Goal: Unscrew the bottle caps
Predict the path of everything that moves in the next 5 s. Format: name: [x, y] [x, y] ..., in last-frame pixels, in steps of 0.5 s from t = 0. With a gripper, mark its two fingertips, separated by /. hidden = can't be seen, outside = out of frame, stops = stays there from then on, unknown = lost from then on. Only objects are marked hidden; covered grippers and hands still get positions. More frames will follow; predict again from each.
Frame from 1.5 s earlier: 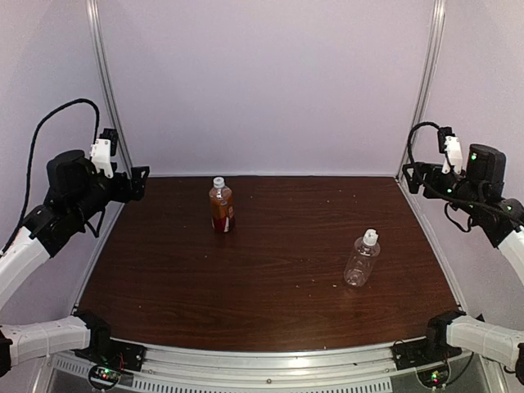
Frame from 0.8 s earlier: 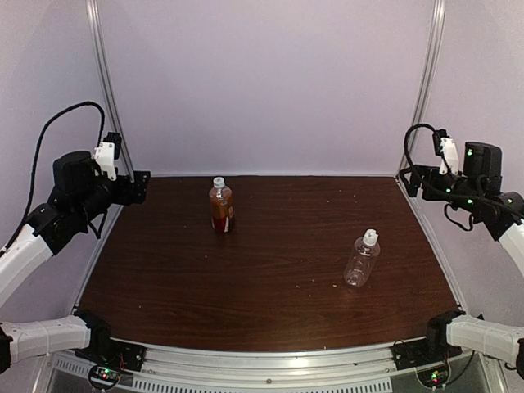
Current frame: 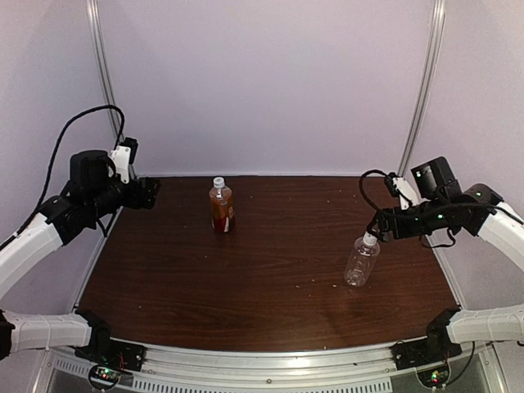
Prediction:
clear plastic bottle: [361, 261] [350, 255] [339, 250] [300, 232] [261, 216] [254, 216] [251, 217] [248, 216] [250, 213] [248, 217] [247, 212]
white bottle cap: [370, 237] [361, 231] [352, 225] [321, 204] [287, 182] [279, 179] [276, 180] [271, 179] [272, 175] [269, 178] [267, 176]
robot's left gripper: [129, 177]/[160, 183] [132, 177]/[162, 184] [143, 179]/[170, 187] [188, 188]/[205, 206] [235, 190]/[242, 219] [253, 202]/[258, 230] [254, 201]/[261, 228] [254, 202]/[261, 228] [255, 205]/[261, 231] [254, 204]/[262, 233] [255, 206]/[261, 226]
robot's right gripper: [368, 229]/[393, 225] [361, 243]/[375, 239] [358, 237]/[366, 234] [309, 203]/[316, 201] [277, 185]/[282, 184] [272, 186]/[276, 185] [269, 186]/[273, 186] [264, 185]/[269, 185] [265, 181]/[271, 179] [262, 185]/[267, 184] [261, 183]/[268, 181]

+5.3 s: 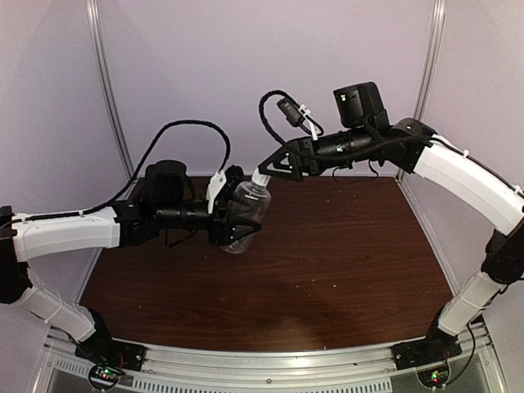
white bottle cap: [261, 176] [255, 168] [255, 164] [254, 164] [254, 169] [255, 175] [253, 171] [252, 165] [252, 165] [252, 165] [255, 177]
robot's left gripper: [253, 209]/[260, 226] [255, 202]/[262, 218] [256, 201]/[262, 216] [255, 201]/[261, 216] [258, 206]/[260, 223] [263, 215]/[259, 234] [256, 206]/[258, 223] [251, 201]/[257, 217] [249, 201]/[256, 216] [248, 201]/[255, 216] [257, 213]/[255, 231]
robot's right gripper: [259, 170]/[273, 165] [249, 165]/[262, 160] [247, 166]/[257, 163] [248, 165]/[254, 163] [247, 173]/[250, 168] [253, 181]/[252, 174] [251, 183]/[258, 169] [241, 164]/[261, 157] [241, 162]/[254, 159] [242, 164]/[249, 162] [248, 177]/[249, 169]

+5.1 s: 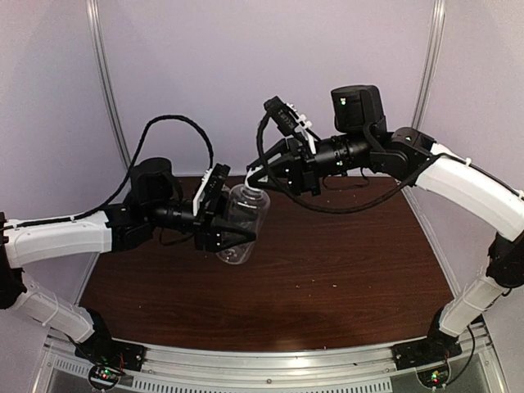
clear plastic bottle: [243, 223] [243, 216] [242, 206] [241, 205] [240, 205] [241, 208] [241, 223] [241, 214] [239, 208] stops
white bottle cap: [255, 179] [255, 170] [255, 161] [254, 161] [254, 162] [254, 164] [255, 176] [252, 168] [252, 163] stops
robot's left gripper: [258, 216]/[254, 235] [257, 209]/[256, 228] [251, 199]/[257, 215] [248, 198]/[255, 213] [247, 198]/[255, 213] [248, 199]/[255, 214] [257, 217]/[252, 236] [254, 208]/[252, 227] [250, 200]/[254, 217] [244, 196]/[252, 211] [243, 196]/[251, 211]
robot's right gripper: [250, 181]/[250, 172] [250, 177]/[255, 159] [239, 158]/[260, 153] [241, 156]/[258, 154] [242, 160]/[255, 158] [246, 162]/[253, 159] [254, 180]/[251, 171] [261, 181]/[260, 162] [256, 146]/[273, 139] [238, 162]/[258, 159] [241, 160]/[251, 158]

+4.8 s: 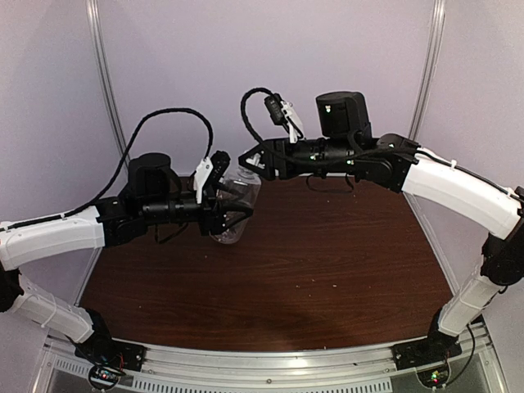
clear plastic bottle: [236, 204] [238, 209] [240, 214] [240, 213] [238, 206] [237, 204] [237, 204] [241, 210] [241, 208] [239, 206] [238, 204]
robot's left gripper: [243, 196]/[251, 211] [244, 196]/[251, 212] [256, 214]/[254, 234] [251, 203]/[252, 221] [247, 196]/[253, 212] [243, 196]/[251, 211] [245, 196]/[252, 212] [253, 202]/[254, 220] [251, 201]/[254, 218] [247, 196]/[253, 212] [244, 197]/[251, 212]
robot's right gripper: [240, 161]/[254, 158] [242, 162]/[250, 159] [256, 183]/[254, 172] [265, 178]/[264, 160] [247, 152]/[267, 145] [243, 160]/[256, 157] [246, 159]/[253, 156] [255, 167]/[254, 160] [264, 167]/[261, 156] [265, 142]/[273, 136] [248, 139]/[271, 139]

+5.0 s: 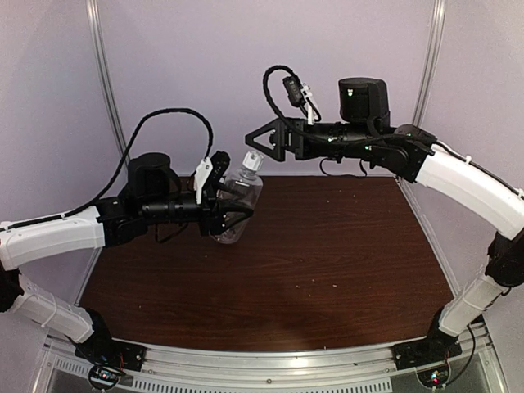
clear plastic bottle: [237, 204] [237, 204] [237, 205] [238, 209] [242, 215] [242, 212] [240, 208] [238, 207] [239, 212] [240, 217] [241, 218]
white bottle cap: [253, 160] [253, 160] [253, 160] [254, 164] [257, 168] [257, 166] [256, 163] [256, 163] [256, 167] [257, 171] [257, 172]
robot's left gripper: [244, 197]/[251, 212] [243, 196]/[251, 211] [243, 197]/[250, 212] [247, 199]/[252, 215] [256, 212]/[254, 229] [253, 204]/[255, 221] [248, 200]/[254, 216] [245, 200]/[252, 214] [244, 199]/[251, 214] [253, 208]/[253, 225] [254, 214]/[252, 231]
robot's right gripper: [246, 140]/[270, 140] [240, 154]/[257, 154] [243, 159]/[249, 158] [244, 165]/[248, 159] [254, 177]/[251, 167] [265, 186]/[263, 162] [247, 151]/[269, 145] [243, 159]/[257, 157] [243, 158]/[251, 155] [253, 166]/[251, 158] [255, 173]/[252, 164]

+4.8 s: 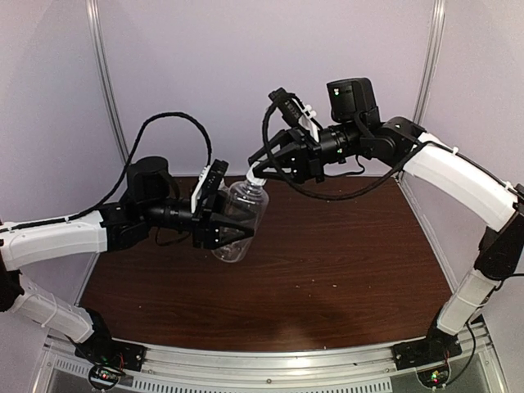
clear plastic bottle: [241, 220] [240, 216] [240, 212] [240, 208] [238, 205] [237, 203] [239, 207] [242, 217] [243, 225] [242, 220] [239, 208]
white bottle cap: [257, 174] [256, 170] [255, 167] [255, 163] [253, 159] [253, 156] [253, 158] [254, 166] [259, 174] [274, 164] [298, 154]
robot's left gripper: [254, 214]/[252, 231] [253, 210]/[253, 227] [252, 205]/[254, 222] [250, 201]/[254, 218] [247, 197]/[252, 212] [246, 195]/[252, 210] [247, 198]/[252, 214] [257, 213]/[253, 230] [261, 221]/[253, 239] [260, 220]/[252, 238] [249, 199]/[251, 216]
robot's right gripper: [255, 172]/[252, 164] [257, 174]/[254, 164] [254, 179]/[252, 165] [244, 155]/[257, 144] [240, 149]/[260, 147] [242, 156]/[254, 155] [245, 160]/[251, 156] [253, 175]/[249, 165] [260, 183]/[253, 173] [276, 173]/[268, 163] [294, 156]/[297, 150]

